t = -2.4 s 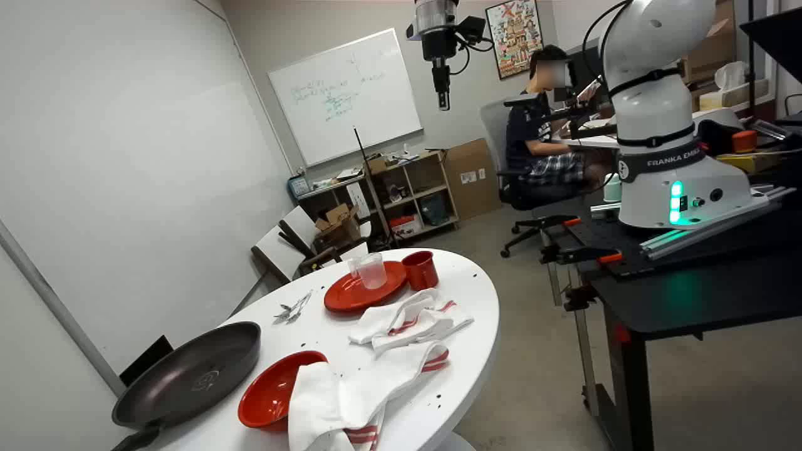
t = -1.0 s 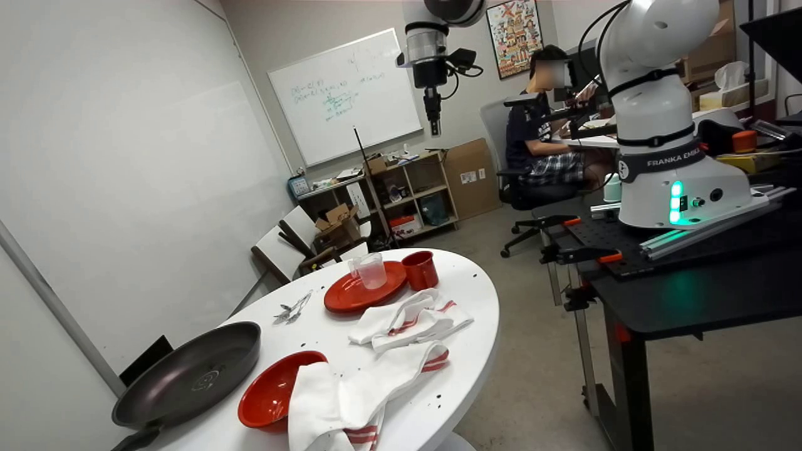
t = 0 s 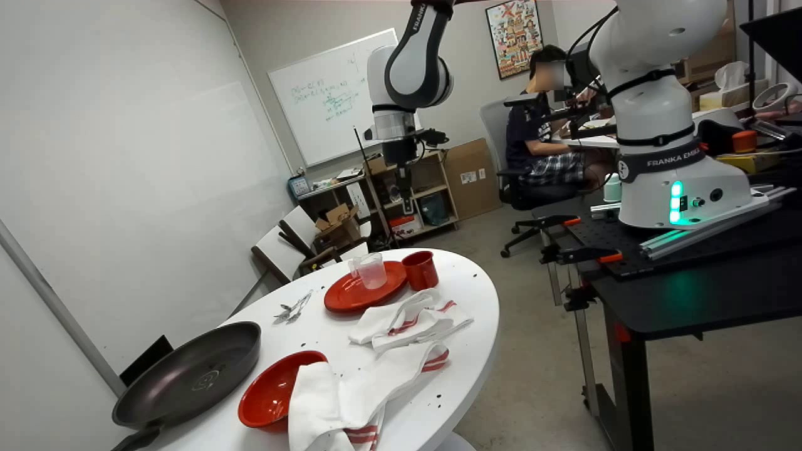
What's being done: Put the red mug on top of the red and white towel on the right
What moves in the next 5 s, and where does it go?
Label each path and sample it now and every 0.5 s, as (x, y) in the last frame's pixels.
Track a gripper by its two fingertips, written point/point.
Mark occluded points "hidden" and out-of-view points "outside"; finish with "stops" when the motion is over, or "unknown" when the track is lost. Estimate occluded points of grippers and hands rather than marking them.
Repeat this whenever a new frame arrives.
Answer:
red mug: (420, 271) (420, 271) (420, 271) (420, 271) (420, 271) (421, 271) (421, 272) (412, 256) (406, 232) (391, 223) (373, 218)
gripper: (406, 205)/(408, 213) (412, 231)/(414, 241) (417, 245)/(420, 256) (416, 256)/(419, 268) (418, 268)/(420, 278) (421, 276)/(422, 279) (420, 276)/(420, 277) (410, 261)/(410, 261) (406, 236)/(406, 237) (395, 219)/(395, 219) (373, 217)/(373, 218)

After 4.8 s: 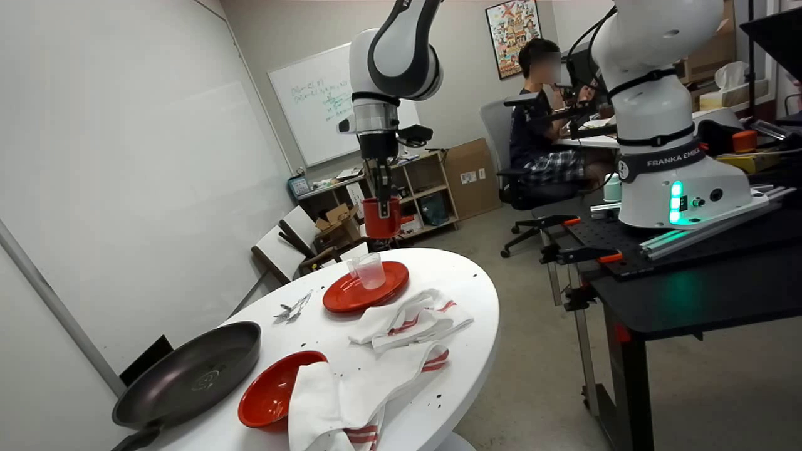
red mug: (382, 218) (360, 218) (369, 226) (384, 239) (394, 251) (398, 258) (399, 259) (399, 259) (403, 270) (409, 283) (412, 296)
gripper: (383, 218)/(383, 219) (361, 217)/(361, 218) (369, 224)/(370, 224) (390, 238)/(391, 238) (402, 252)/(404, 252) (406, 259)/(408, 259) (407, 259)/(409, 260) (407, 259)/(409, 260) (407, 259)/(409, 260) (418, 281)/(420, 281) (421, 294)/(424, 294)

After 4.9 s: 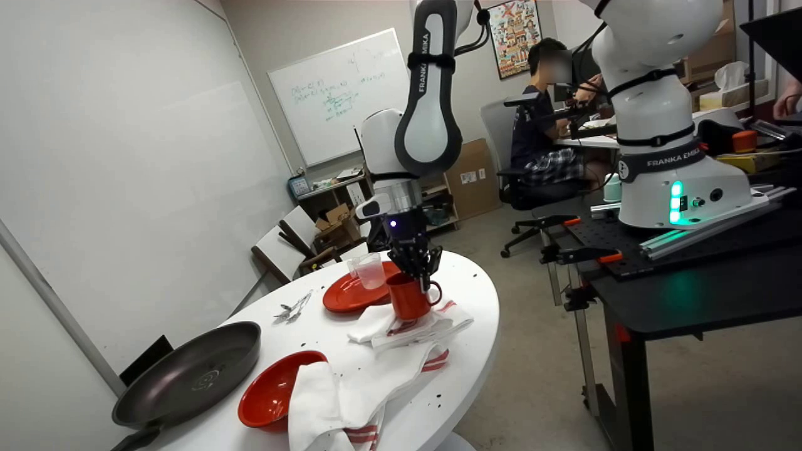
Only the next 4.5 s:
gripper: (422, 293)/(424, 293) (418, 298)/(420, 298) (428, 308)/(431, 308) (430, 311)/(433, 311) (422, 311)/(443, 313) (408, 304)/(444, 308) (387, 275)/(418, 282) (389, 254)/(411, 262) (420, 247)/(431, 255) (439, 238)/(450, 247)

